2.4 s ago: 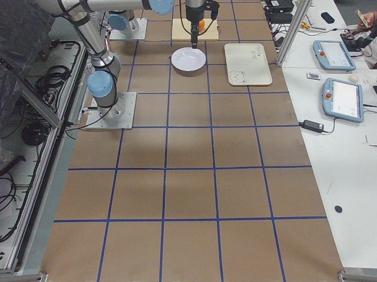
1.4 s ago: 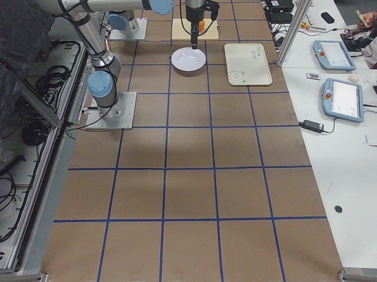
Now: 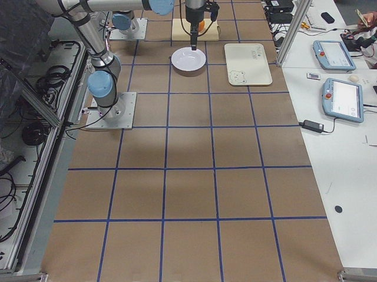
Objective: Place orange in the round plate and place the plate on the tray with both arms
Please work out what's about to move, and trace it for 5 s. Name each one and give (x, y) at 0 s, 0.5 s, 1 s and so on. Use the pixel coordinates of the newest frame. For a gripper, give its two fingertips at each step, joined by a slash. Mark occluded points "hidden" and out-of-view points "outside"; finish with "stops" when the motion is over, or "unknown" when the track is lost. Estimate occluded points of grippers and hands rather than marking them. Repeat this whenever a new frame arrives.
orange: (200, 25) (200, 25) (200, 25) (200, 24) (204, 19) (211, 17) (201, 33) (192, 48) (189, 53) (187, 59) hidden
robot's left gripper: (212, 0)/(213, 7) (206, 15)/(206, 22) (202, 22)/(202, 30) (201, 25)/(201, 31) (206, 20)/(206, 26) (214, 17)/(215, 22) (206, 33)/(209, 39) (190, 49)/(192, 56) (188, 56)/(189, 63) (197, 42)/(199, 50) (205, 11)/(206, 18)
robot's right gripper: (195, 39)/(194, 50) (195, 39)/(194, 50) (195, 39)/(194, 50) (195, 39)/(194, 50) (195, 39)/(194, 51) (195, 40)/(194, 51) (195, 39)/(194, 51) (195, 39)/(195, 51) (196, 39)/(195, 51) (196, 41)/(195, 52) (199, 44)/(199, 57)

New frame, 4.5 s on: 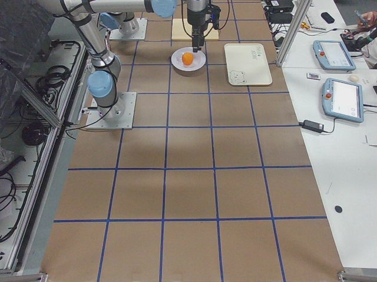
robot's left gripper: (197, 42)/(199, 50) (205, 10)/(206, 17) outside outside outside outside outside stops
robot's right gripper: (196, 41)/(195, 52) (199, 44)/(199, 57) (205, 51)/(205, 66) (200, 61)/(200, 76) (200, 63)/(200, 78) (199, 64)/(199, 79) (197, 62)/(197, 77) (196, 62)/(196, 76) (195, 62)/(195, 73) (194, 63)/(194, 72) (194, 68)/(194, 70)

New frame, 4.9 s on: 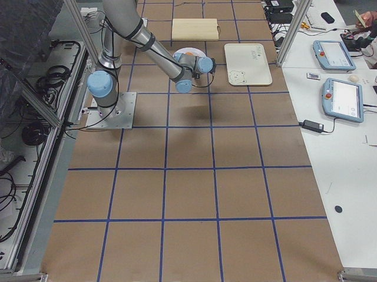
orange: (188, 58) hidden hidden hidden (228, 46) (237, 49) (239, 52) (240, 55) hidden hidden hidden
round white plate: (189, 59) (192, 57) (200, 54) (217, 50) (234, 49) (243, 53) (245, 56) (247, 59) stops
robot's right gripper: (194, 67)/(194, 70) (196, 67)/(196, 68) (203, 64)/(204, 65) (221, 58)/(221, 59) (238, 59)/(238, 60) (246, 63)/(246, 64) (246, 66)/(246, 68) (249, 68)/(249, 70) (249, 68)/(249, 72) (252, 63)/(252, 77) (249, 55)/(249, 69)

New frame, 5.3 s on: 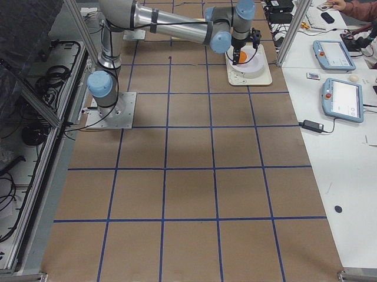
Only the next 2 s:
robot's right gripper: (235, 51)/(234, 64) (205, 51)/(204, 63) (196, 41)/(194, 53) (196, 38)/(195, 49) (197, 37)/(195, 49)

